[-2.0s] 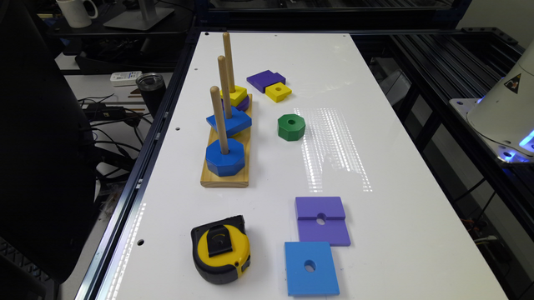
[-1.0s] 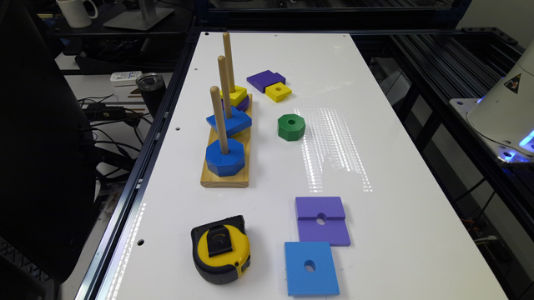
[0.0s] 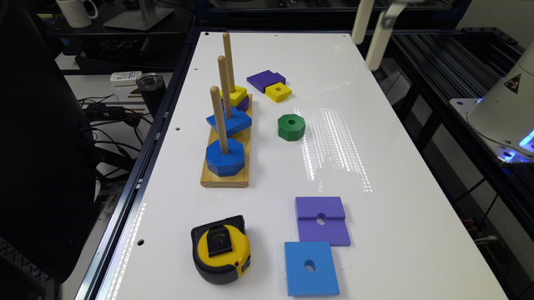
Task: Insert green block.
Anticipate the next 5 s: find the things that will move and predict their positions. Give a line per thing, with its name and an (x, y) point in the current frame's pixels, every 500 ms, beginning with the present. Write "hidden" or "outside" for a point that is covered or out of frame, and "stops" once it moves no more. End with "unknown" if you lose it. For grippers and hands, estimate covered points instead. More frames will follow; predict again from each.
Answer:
gripper: (366, 39) (328, 76) (306, 95) (304, 97) (304, 98) (304, 104) (295, 113) (286, 122) stops

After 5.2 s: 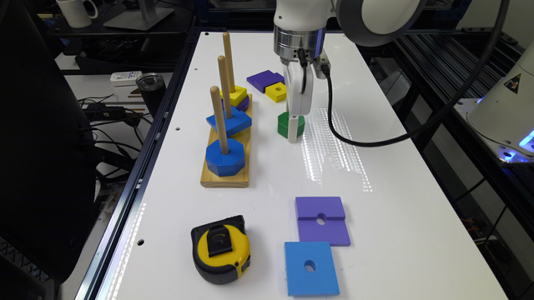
green octagonal block: (291, 126) (291, 126) (291, 126) (291, 123) (290, 113) (292, 94) (297, 70) (302, 43) (303, 28) (303, 24) (303, 22)
gripper: (286, 122) (286, 122) (286, 122) (286, 121) (285, 113) (288, 92) (294, 66) (300, 39) (301, 22) (302, 16) (302, 16)

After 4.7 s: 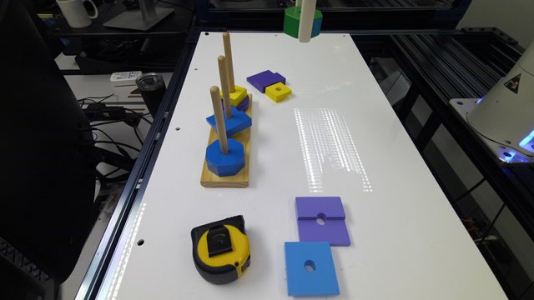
green octagonal block: (303, 22) (303, 22) (304, 23) (303, 25) (292, 33) (276, 44) (257, 55) (243, 64) (232, 71) stops
gripper: (302, 16) (302, 16) (302, 17) (301, 19) (295, 26) (276, 36) (257, 48) (241, 58) (233, 64) stops

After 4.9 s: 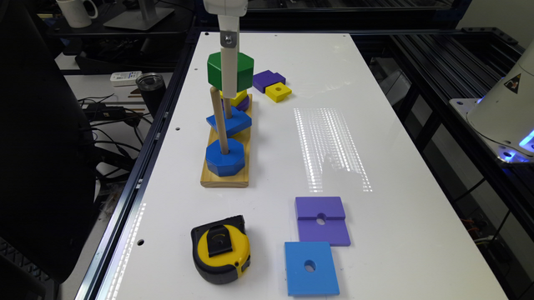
green octagonal block: (230, 73) (228, 72) (226, 71) (219, 72) (213, 77) (212, 80) stops
gripper: (231, 65) (232, 66) (229, 63) (222, 64) (214, 67) (213, 74) stops

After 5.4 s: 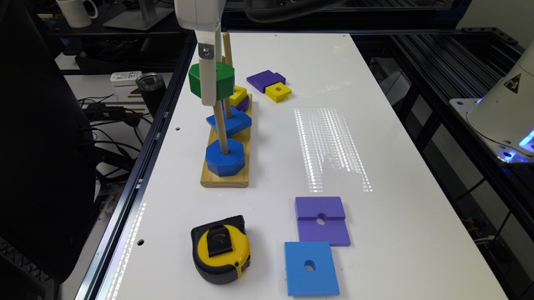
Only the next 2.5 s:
green octagonal block: (212, 82) (211, 88) (211, 90) (224, 146) stops
gripper: (212, 74) (210, 83) (195, 89) (185, 104) stops

